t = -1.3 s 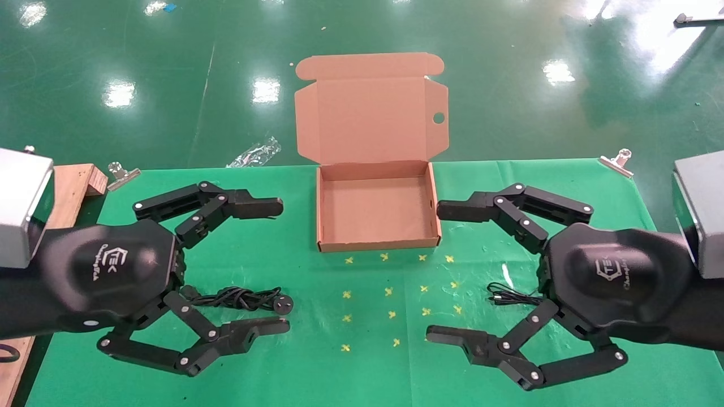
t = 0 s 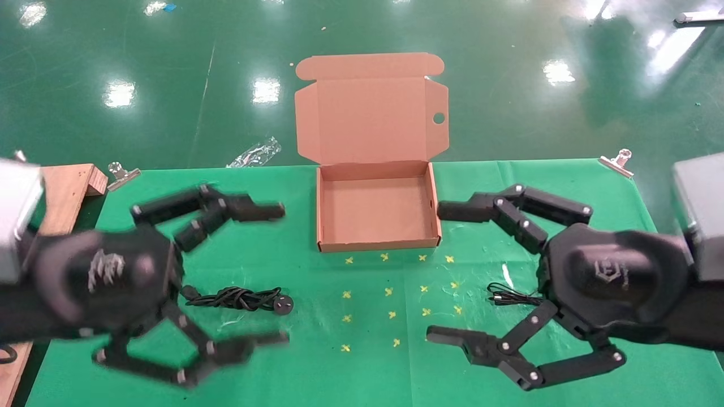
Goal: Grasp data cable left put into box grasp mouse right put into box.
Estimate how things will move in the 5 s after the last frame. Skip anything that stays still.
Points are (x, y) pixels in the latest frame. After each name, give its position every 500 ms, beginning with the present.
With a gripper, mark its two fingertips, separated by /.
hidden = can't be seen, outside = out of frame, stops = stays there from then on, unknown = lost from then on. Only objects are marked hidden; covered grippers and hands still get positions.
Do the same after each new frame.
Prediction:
bundled black power cable: (236, 300) (236, 300) (236, 300) (236, 300) (236, 300) (236, 300) (236, 300) (240, 293) (239, 285) (285, 263) (331, 240)
black wired mouse: (602, 265) (602, 265) (602, 265) (602, 265) (602, 265) (602, 265) (602, 265) (602, 265) (600, 267) (567, 244) (535, 221)
robot's left gripper: (283, 342)/(282, 261) (237, 337)/(240, 286) (238, 322)/(239, 278) (239, 321)/(240, 278) (239, 321)/(240, 278) (240, 321)/(240, 278) (241, 316)/(241, 283) (243, 308)/(243, 291) (256, 279)/(256, 268) (350, 209)/(349, 198) (376, 207)/(376, 196)
robot's right gripper: (453, 320)/(460, 236) (467, 332)/(480, 266) (479, 338)/(493, 275) (529, 365)/(539, 316) (537, 322)/(548, 281) (538, 316)/(549, 277) (537, 313)/(546, 281) (536, 306)/(541, 288) (546, 271)/(547, 266) (579, 210)/(580, 208) (586, 186)/(587, 183)

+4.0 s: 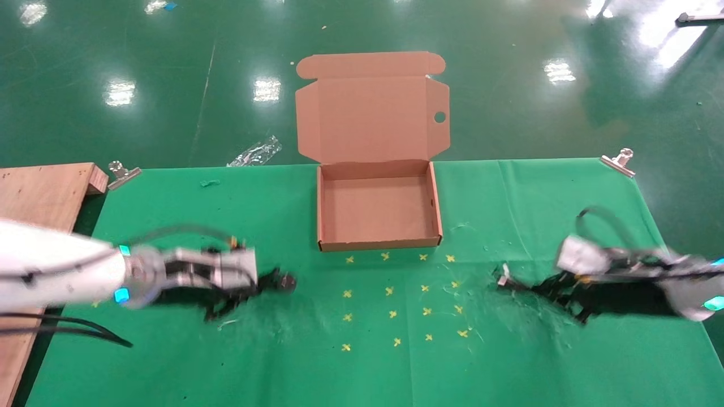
bundled black power cable: (239, 285) (285, 263) (331, 240) (377, 218) stops
black wired mouse: (600, 267) (567, 244) (535, 221) (503, 198) (422, 213) (381, 222) stops
robot's left gripper: (256, 279)/(256, 268) (350, 209)/(349, 198) (376, 207)/(376, 196) (332, 166)/(329, 148) (261, 140)/(251, 108) (258, 144)/(245, 104) (258, 145)/(245, 104) (259, 145)/(245, 104) (259, 145)/(245, 104) (258, 163)/(244, 123) (273, 233)/(256, 197)
robot's right gripper: (546, 271)/(547, 266) (579, 210)/(580, 208) (586, 186)/(587, 183) (518, 158)/(519, 154) (401, 166)/(401, 163) (400, 173)/(400, 171) (401, 175)/(402, 169) (399, 187)/(403, 168) (397, 213)/(409, 173) (404, 234)/(421, 181) (424, 266)/(438, 196)

